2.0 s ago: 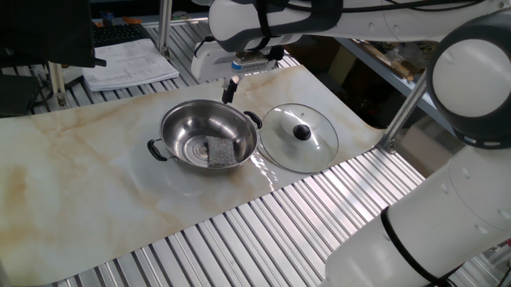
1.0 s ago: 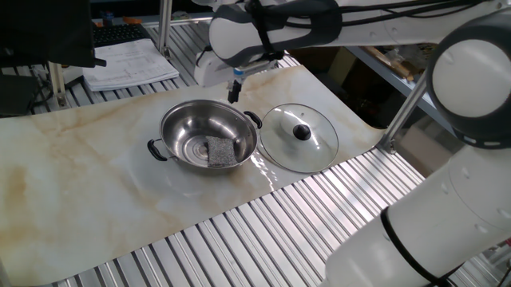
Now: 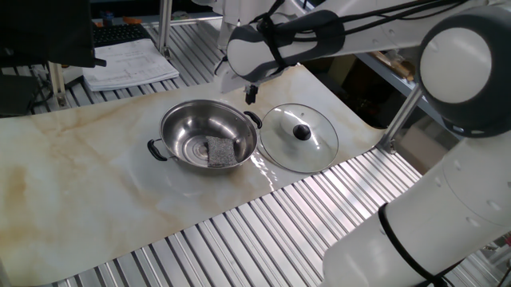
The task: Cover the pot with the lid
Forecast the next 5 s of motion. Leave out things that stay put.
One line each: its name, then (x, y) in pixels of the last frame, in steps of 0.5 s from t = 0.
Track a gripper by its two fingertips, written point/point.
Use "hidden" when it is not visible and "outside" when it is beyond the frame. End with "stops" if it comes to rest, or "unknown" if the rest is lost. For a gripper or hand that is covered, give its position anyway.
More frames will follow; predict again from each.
gripper: (250, 102)/(250, 102) (252, 106)/(252, 106) (255, 107)/(255, 107) (266, 108)/(266, 108) (265, 110)/(265, 110) (265, 110)/(265, 110) (277, 109)/(277, 109) (282, 111)/(282, 111) (286, 112)/(286, 112) (287, 113)/(287, 113) (296, 111)/(296, 111)

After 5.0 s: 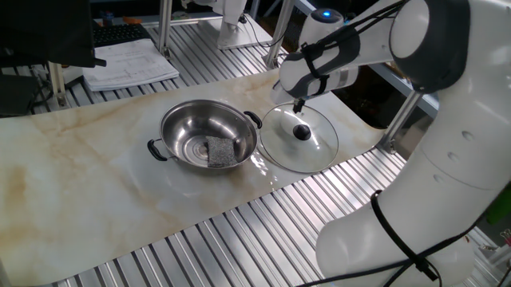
gripper: (297, 111)/(297, 111) (306, 115)/(306, 115) (301, 122)/(301, 122) (304, 125)/(304, 125) (306, 126)/(306, 126) (304, 127)/(304, 127) (304, 128)/(304, 128) (304, 128)/(304, 128) (304, 128)/(304, 128) (304, 128)/(304, 128) (314, 125)/(292, 132)

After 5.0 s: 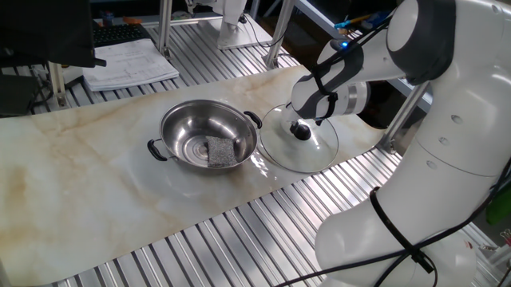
gripper: (315, 125)/(293, 131) (314, 126)/(292, 132) (313, 127)/(291, 133) (313, 127)/(291, 134) (313, 128)/(291, 134) (312, 128)/(290, 135) (312, 128)/(290, 135) (312, 128)/(290, 135) (312, 128)/(290, 135) (312, 128)/(290, 135) (306, 130)/(297, 132)

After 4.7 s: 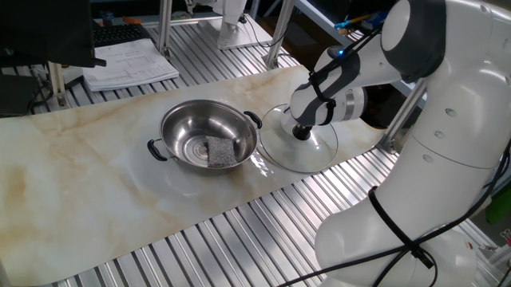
glass lid with black knob: (299, 137) (301, 133) (304, 130) (306, 124) (303, 116) (292, 114) (279, 116) (266, 118) (258, 121) stops
gripper: (312, 128)/(290, 135) (306, 129)/(298, 132) (308, 126)/(300, 129) (312, 116)/(303, 119) (311, 105)/(302, 108) (300, 102)/(290, 105) (287, 105)/(277, 107) (275, 106)/(265, 108) (267, 109)/(257, 110) stops

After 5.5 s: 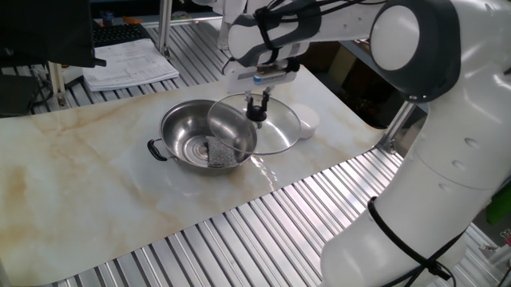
glass lid with black knob: (254, 124) (237, 128) (222, 129) (214, 129) (211, 130) stops
gripper: (263, 110)/(253, 113) (244, 115)/(234, 117) (226, 115)/(215, 116) (221, 115)/(210, 116) (220, 116)/(209, 117) stops

